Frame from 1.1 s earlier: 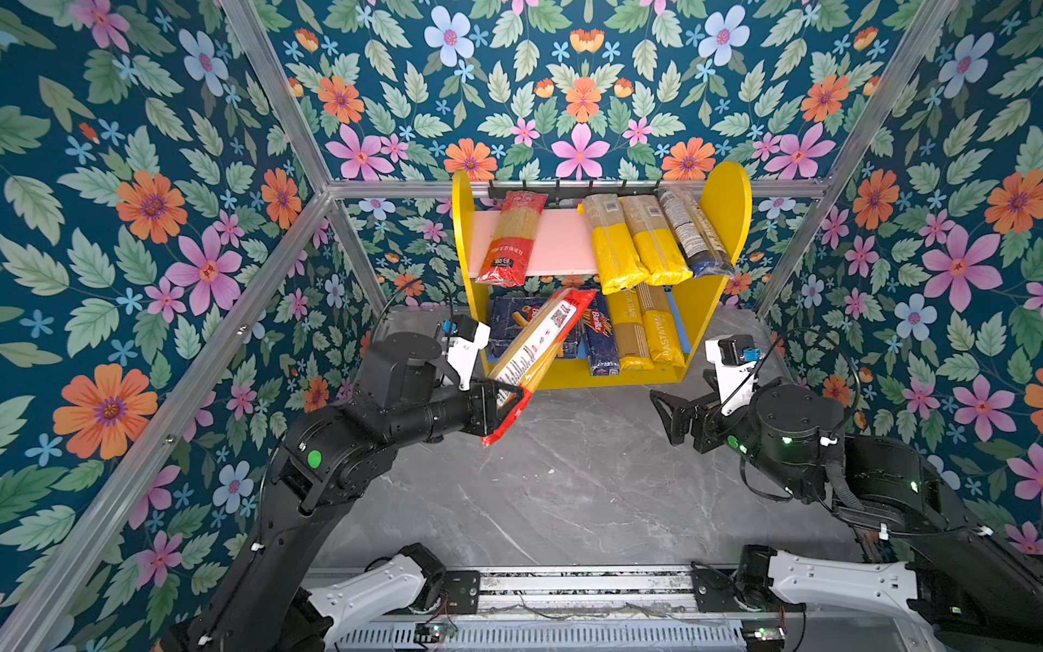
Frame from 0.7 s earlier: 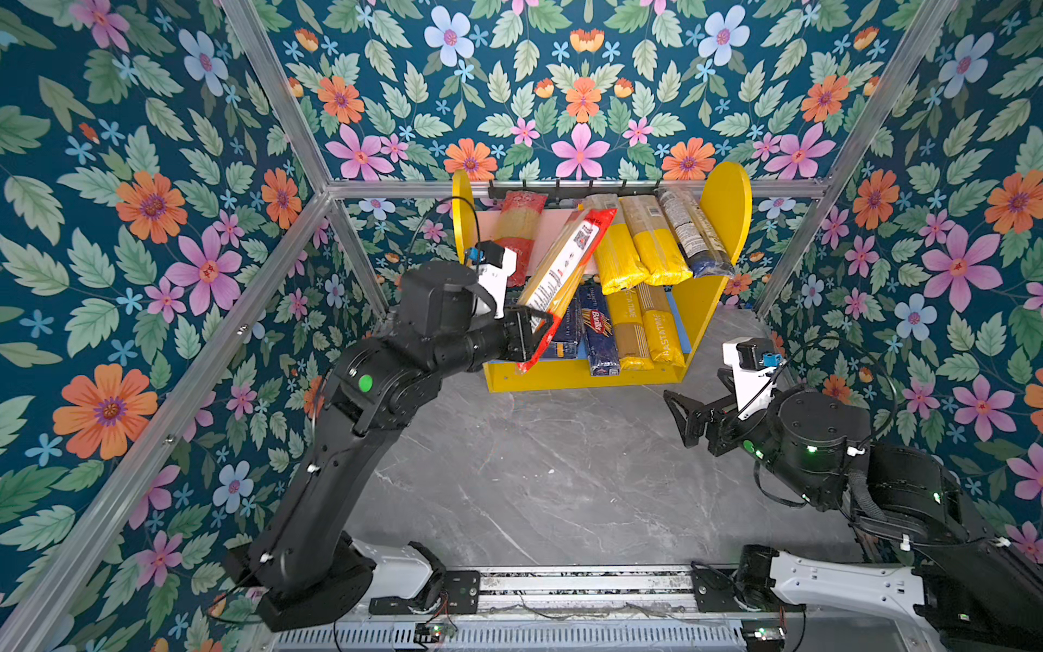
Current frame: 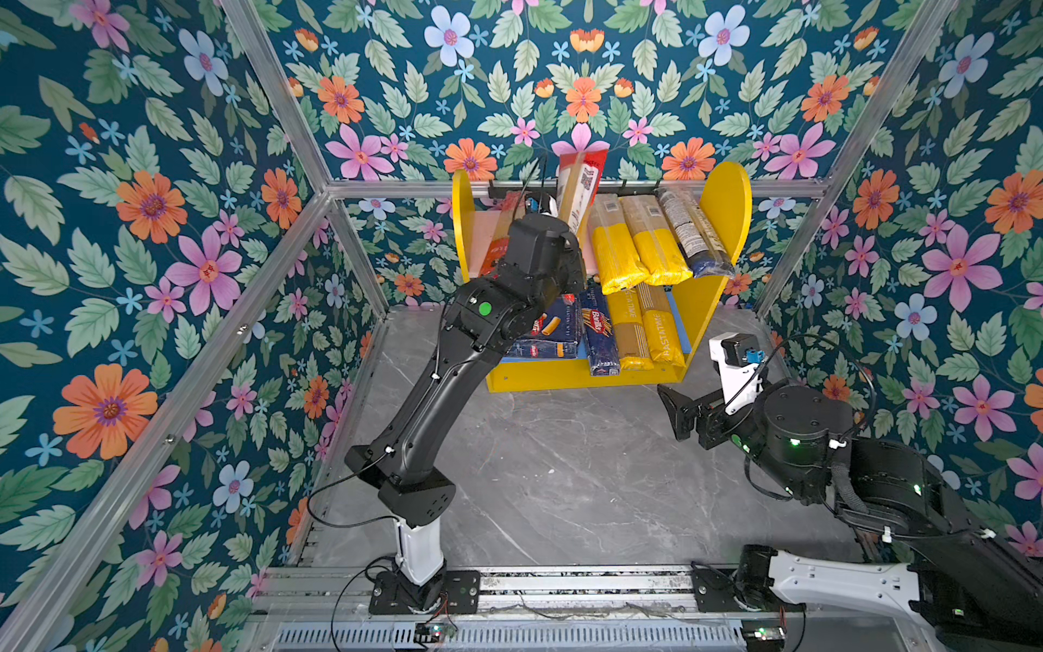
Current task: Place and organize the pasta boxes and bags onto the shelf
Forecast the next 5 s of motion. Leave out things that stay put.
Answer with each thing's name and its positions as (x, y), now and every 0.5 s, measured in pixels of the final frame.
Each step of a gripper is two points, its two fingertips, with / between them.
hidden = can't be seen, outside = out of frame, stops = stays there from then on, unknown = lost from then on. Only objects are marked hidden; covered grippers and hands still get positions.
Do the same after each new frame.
red spaghetti bag with white label: (575, 215) (579, 216) (577, 231) (572, 243) stops
robot's left gripper: (564, 254)/(577, 252) (567, 247)/(580, 246) (562, 229)/(591, 225) (574, 238)/(619, 236) (497, 341)/(549, 342) (461, 397)/(508, 397) (436, 414)/(480, 408) (413, 399)/(457, 390) (403, 400)/(446, 392) stops
robot's right gripper: (658, 387)/(711, 364) (652, 384)/(706, 360) (672, 386)/(727, 364) (674, 386)/(730, 365) (686, 405)/(742, 389) (692, 438)/(743, 440) (700, 432)/(748, 445) (710, 421)/(756, 435) (704, 420)/(748, 431) (706, 407)/(748, 418) (698, 398)/(738, 404)

